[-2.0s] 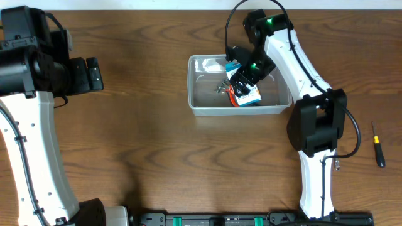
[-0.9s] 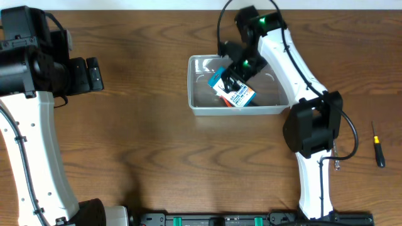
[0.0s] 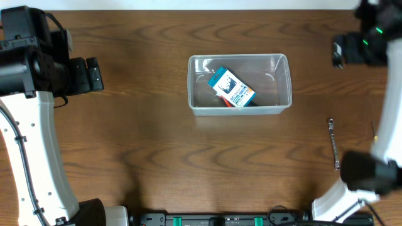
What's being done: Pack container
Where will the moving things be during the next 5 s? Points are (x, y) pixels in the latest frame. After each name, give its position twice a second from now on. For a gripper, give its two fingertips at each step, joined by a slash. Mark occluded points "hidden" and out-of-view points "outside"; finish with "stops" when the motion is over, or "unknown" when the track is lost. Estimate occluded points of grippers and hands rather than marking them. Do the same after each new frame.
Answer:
robot's right gripper: (336, 60)/(377, 61) (352, 111)/(389, 119) (336, 112)/(367, 112) (332, 133)/(363, 130) (323, 150)/(353, 149) (319, 150)/(349, 150) (318, 148)/(347, 147) (318, 147)/(346, 147) (322, 146)/(341, 147) (326, 146)/(337, 146) (330, 145)/(335, 145)

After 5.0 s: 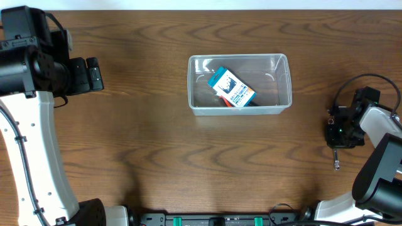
small silver wrench: (334, 144) (334, 144) (339, 124) (316, 78) (275, 67) (255, 73) (252, 83) (251, 87) stops
robot's right gripper: (330, 145)/(335, 145) (331, 144)/(334, 144) (338, 127)/(340, 127) (318, 76)/(320, 75) (267, 55)/(270, 52) (256, 73)/(258, 70) (253, 80)/(256, 75) (255, 73)/(278, 51) (339, 83)/(376, 78) (368, 97)/(401, 94) (371, 130)/outside

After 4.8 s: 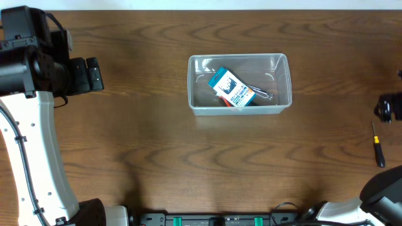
black and yellow screwdriver: (378, 146) (378, 146) (378, 146) (378, 146) (378, 146) (378, 146) (378, 146) (378, 146) (377, 146) (379, 142) (378, 117)
robot's right gripper: (375, 111)/outside (368, 140)/(401, 140) (366, 148)/(398, 148) (361, 151)/(391, 152) (357, 150)/(386, 150) (357, 148)/(386, 148) (364, 150)/(387, 151) (370, 150)/(382, 151) (373, 150)/(379, 150) (374, 150)/(379, 150) (379, 125)/(383, 125)

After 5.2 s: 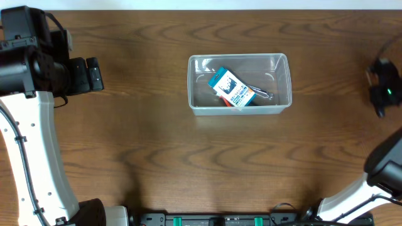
black and yellow screwdriver: (375, 95) (307, 51) (259, 58) (255, 71) stops
robot's right gripper: (373, 102)/(377, 101) (306, 58)/(310, 55) (263, 63)/(266, 60) (258, 76)/(260, 72) (252, 90)/(263, 66) (258, 78)/(276, 54) (324, 81)/(365, 65) (333, 100)/(379, 93) (318, 131)/(358, 131) (322, 127)/(364, 126) (313, 115)/(359, 107)

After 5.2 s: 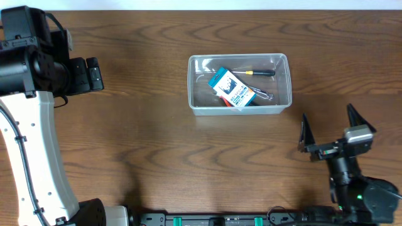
robot's left gripper: (60, 77)/(101, 72) (60, 77)/(101, 72) (60, 77)/(101, 72) (60, 77)/(101, 72) (60, 77)/(101, 72) (60, 77)/(101, 72) (67, 87)/(112, 86) (80, 121)/(123, 120) (97, 122)/(135, 124) (107, 122)/(143, 124) (107, 118)/(144, 123)
robot's right gripper: (303, 113)/(346, 104) (294, 118)/(332, 111) (292, 122)/(329, 116) (289, 127)/(324, 123) stops

